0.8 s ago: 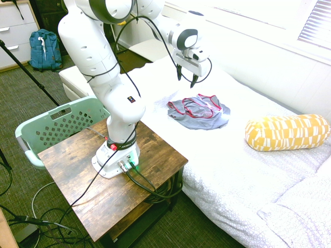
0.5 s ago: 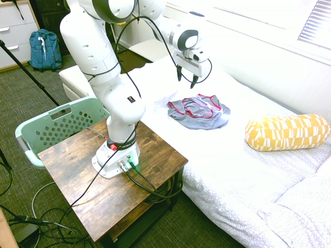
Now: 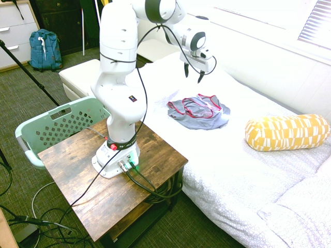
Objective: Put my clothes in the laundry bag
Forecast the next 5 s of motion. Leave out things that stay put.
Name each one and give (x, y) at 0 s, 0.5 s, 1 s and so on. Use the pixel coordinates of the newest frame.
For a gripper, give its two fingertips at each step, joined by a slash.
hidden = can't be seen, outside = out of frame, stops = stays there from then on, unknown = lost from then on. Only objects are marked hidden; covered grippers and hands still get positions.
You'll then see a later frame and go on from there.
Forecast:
gray garment with red trim: (200, 112) (200, 112) (200, 112) (200, 112) (200, 112) (200, 112) (200, 112) (200, 111) (200, 106) (200, 101) (191, 91)
robot gripper: (187, 78)/(199, 83) (195, 91)/(206, 96) (197, 101)/(208, 106) (195, 109)/(206, 114) (192, 113)/(202, 119) (189, 113)/(199, 120) (190, 113)/(197, 119) (193, 109)/(197, 113) (195, 95)/(199, 98) (198, 81)/(201, 82) (189, 65)/(192, 66)

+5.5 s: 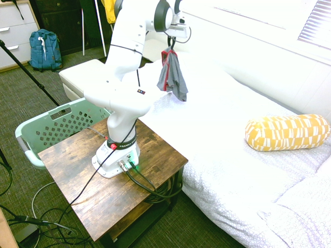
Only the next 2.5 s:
gray garment with red trim: (172, 75) (125, 74) (84, 92) hidden hidden hidden
robot gripper: (169, 47)/(172, 48) (119, 47)/(122, 48) (77, 67)/(81, 67) (64, 82)/(69, 82) (67, 89)/(73, 89) (69, 96)/(76, 95)

